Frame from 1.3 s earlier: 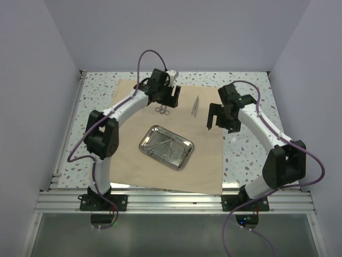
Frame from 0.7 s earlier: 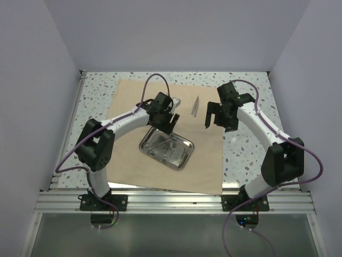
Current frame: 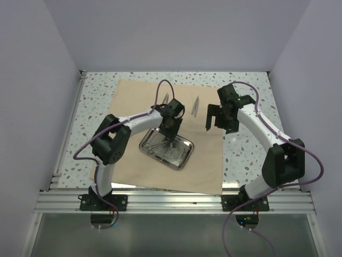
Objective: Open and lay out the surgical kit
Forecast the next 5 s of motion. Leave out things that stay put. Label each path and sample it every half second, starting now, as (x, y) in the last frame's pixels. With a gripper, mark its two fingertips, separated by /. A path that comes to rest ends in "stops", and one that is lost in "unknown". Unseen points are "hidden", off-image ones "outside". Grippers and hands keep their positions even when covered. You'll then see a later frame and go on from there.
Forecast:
steel scalpel handle: (171, 146) (162, 132) (154, 118) (147, 106) stops
robot's left gripper: (167, 135)/(174, 138) (171, 137)/(171, 137) (174, 112)/(174, 112) (151, 93)/(151, 93) (148, 92)/(150, 93) (140, 103)/(153, 106) (159, 130)/(169, 136) (159, 134)/(168, 141) (158, 133)/(166, 138) (163, 132)/(166, 134) (166, 132)/(166, 132)

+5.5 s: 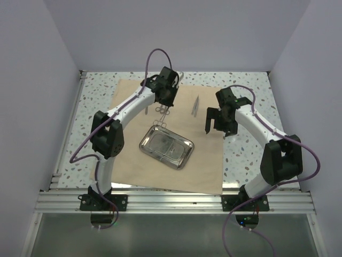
ring-handled steel forceps: (162, 117) (165, 110) stops
steel scalpel handle: (156, 154) (156, 154) (156, 154) (156, 154) (156, 154) (156, 154) (156, 154) (156, 152) (157, 147) (155, 121) (149, 103)
robot's left gripper: (170, 105)/(170, 105) (167, 99)/(171, 100) (155, 105)/(165, 109) (152, 135)/(158, 139) (152, 146)/(158, 150) (151, 149)/(156, 151) (153, 150)/(157, 153) (154, 152)/(155, 153) (158, 142)/(159, 143) (152, 116)/(154, 116) (145, 110)/(146, 110)

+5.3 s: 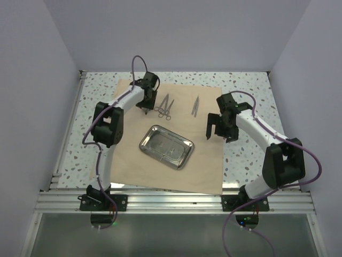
steel scalpel handle: (166, 159) (166, 159) (166, 159) (166, 159) (166, 159) (166, 158) hidden hidden hidden hidden (146, 100)
robot's left gripper: (142, 108)/(149, 109) (154, 131)/(160, 134) (163, 150)/(168, 152) (163, 155)/(167, 157) (162, 156)/(163, 157) (164, 145)/(164, 145) (153, 104)/(153, 104) (140, 104)/(146, 105) (132, 106)/(145, 108) (131, 102)/(144, 103) (130, 104)/(144, 106)
robot's right gripper: (208, 138)/(226, 141) (208, 139)/(225, 142) (208, 143)/(225, 146) (209, 143)/(226, 146) (209, 144)/(226, 147) (207, 136)/(225, 140) (180, 137)/(198, 139) (179, 140)/(195, 142) (178, 147)/(193, 150) (177, 152)/(187, 153) (183, 153)/(183, 153)

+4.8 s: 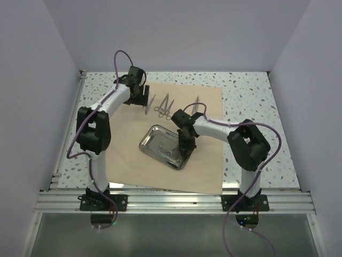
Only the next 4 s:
steel tweezers: (183, 156) (181, 148) (196, 107) (199, 104) stops
robot's left gripper: (130, 104)/(144, 106) (127, 113)/(140, 114) (139, 133)/(151, 135) (137, 146)/(145, 147) (140, 148)/(142, 148) (138, 153)/(139, 153) (129, 127)/(148, 127) (118, 106)/(139, 104) (114, 99)/(135, 96)
robot's right gripper: (182, 154)/(184, 154) (184, 145)/(184, 145) (196, 99)/(196, 99) (203, 97)/(203, 97) (201, 97)/(201, 97) (194, 100)/(209, 103) (203, 96)/(221, 101) (212, 113)/(231, 115) (217, 115)/(236, 117)

